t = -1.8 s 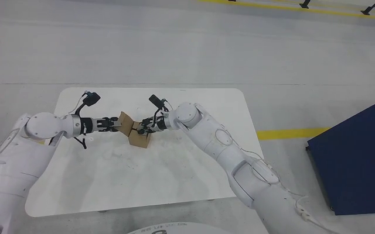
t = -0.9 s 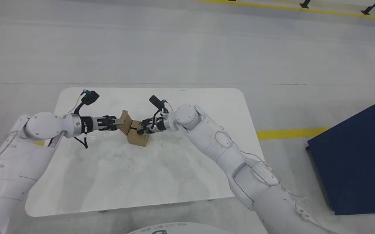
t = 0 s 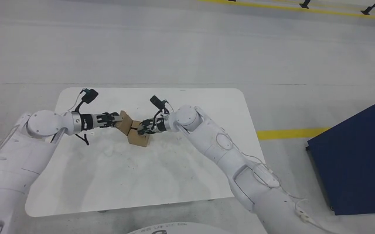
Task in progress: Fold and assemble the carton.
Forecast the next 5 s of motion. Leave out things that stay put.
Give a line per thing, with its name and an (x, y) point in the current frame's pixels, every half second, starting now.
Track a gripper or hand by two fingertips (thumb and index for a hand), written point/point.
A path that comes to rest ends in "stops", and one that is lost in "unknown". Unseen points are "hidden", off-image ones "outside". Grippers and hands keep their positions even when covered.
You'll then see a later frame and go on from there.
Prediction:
robot's left gripper: (122, 119)/(124, 118) (122, 118)/(122, 118) (115, 120)/(124, 118) (91, 123)/(110, 115) (111, 123)/(123, 122) (119, 123)/(125, 123) stops
robot's right gripper: (137, 129)/(137, 129) (136, 128)/(136, 128) (151, 124)/(151, 124) (151, 129)/(151, 129) (149, 128)/(149, 128) (145, 130)/(146, 130) (144, 131)/(144, 131) (138, 124)/(148, 131) (139, 122)/(147, 129) (137, 125)/(146, 132) (136, 121)/(146, 131)

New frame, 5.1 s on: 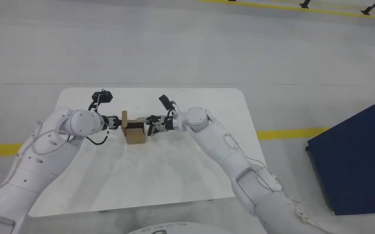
small brown cardboard carton: (134, 130) (136, 130) (143, 131) (142, 128) (141, 126) stops
robot's left gripper: (117, 123)/(126, 123) (117, 122)/(128, 122) (126, 125)/(127, 125) (117, 126)/(137, 125) (116, 126)/(137, 124) (116, 126)/(138, 124) (118, 127)/(138, 125) (123, 127)/(136, 127) (119, 125)/(138, 124) stops
robot's right gripper: (136, 118)/(148, 131) (134, 122)/(152, 135) (134, 121)/(152, 134) (135, 121)/(152, 133) (135, 122)/(150, 132) (136, 123)/(151, 132) (139, 119)/(154, 132) (144, 113)/(156, 128) (148, 111)/(158, 126) stops

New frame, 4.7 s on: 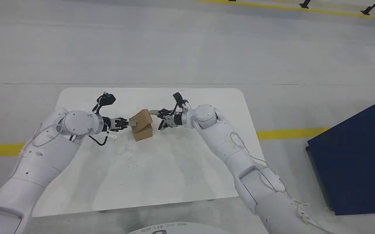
robot's right gripper: (149, 110)/(159, 125) (148, 113)/(158, 127) (150, 111)/(159, 125) (147, 111)/(155, 124) (146, 112)/(152, 123) (148, 109)/(153, 120) (145, 112)/(150, 123) (146, 119)/(146, 119) (146, 120)/(152, 127) (147, 125)/(153, 131) (145, 123)/(149, 130)

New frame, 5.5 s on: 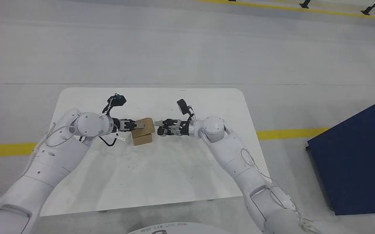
robot's right gripper: (153, 122)/(158, 129) (152, 121)/(157, 129) (153, 118)/(157, 126) (152, 121)/(157, 128) (149, 122)/(155, 130) (147, 124)/(154, 132) stops

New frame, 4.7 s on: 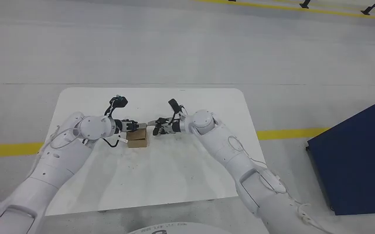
robot's left gripper: (129, 125)/(147, 126) (129, 126)/(148, 126) (129, 126)/(148, 126) (127, 123)/(148, 123) (90, 109)/(108, 103) (77, 109)/(93, 103) stops
robot's right gripper: (147, 122)/(154, 131) (144, 129)/(153, 137) (144, 134)/(152, 138) (143, 132)/(152, 138) (149, 124)/(152, 126) (142, 133)/(142, 133) (135, 134)/(135, 134) (133, 133)/(133, 133) (133, 132)/(133, 133) (138, 124)/(138, 124) (149, 132)/(149, 132)

